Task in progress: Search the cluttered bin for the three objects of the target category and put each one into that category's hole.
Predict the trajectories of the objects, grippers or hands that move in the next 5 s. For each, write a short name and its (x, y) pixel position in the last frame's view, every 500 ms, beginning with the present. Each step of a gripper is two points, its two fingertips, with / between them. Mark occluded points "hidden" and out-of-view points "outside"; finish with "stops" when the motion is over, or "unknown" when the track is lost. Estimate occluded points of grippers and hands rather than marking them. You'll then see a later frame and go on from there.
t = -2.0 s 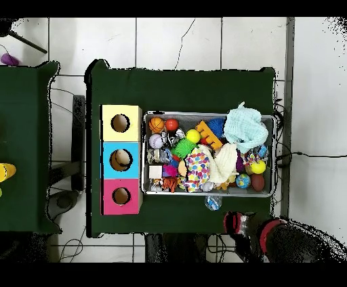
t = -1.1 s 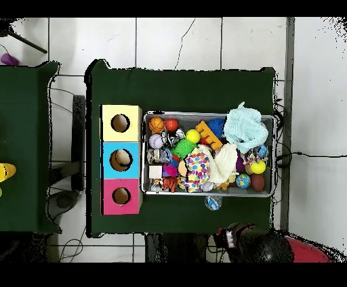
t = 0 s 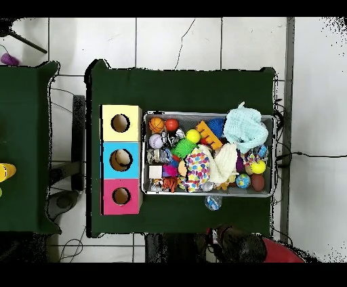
gripper: (216, 228)/(216, 228) (209, 232)/(209, 232) (203, 238)/(203, 238) (208, 241)/(208, 241) (212, 241)/(212, 241) (212, 232)/(212, 232) (212, 222)/(212, 222) (211, 221)/(211, 221) (203, 222)/(212, 221) stops

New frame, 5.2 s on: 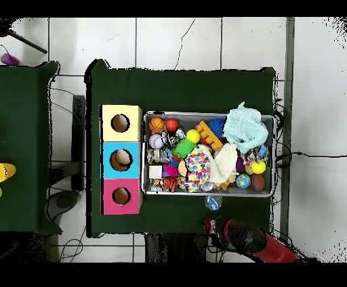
gripper: (204, 221)/(212, 221) (204, 221)/(212, 221) (209, 220)/(209, 220) (209, 220)/(209, 220) (209, 216)/(209, 216) (222, 207)/(222, 207) (236, 205)/(236, 205) (236, 205)/(236, 205) (222, 208)/(222, 208) (209, 206)/(209, 206) (201, 206)/(201, 206)

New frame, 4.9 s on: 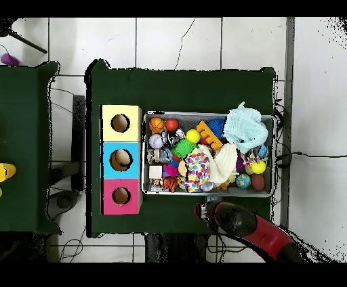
gripper: (202, 207)/(202, 207) (201, 201)/(201, 201) (202, 195)/(202, 195) (201, 195)/(204, 195) (196, 195)/(205, 194) (200, 198)/(209, 196) (206, 194)/(215, 192) (206, 184)/(215, 182) (205, 183)/(214, 181) (204, 181)/(213, 178) (208, 179)/(217, 176)

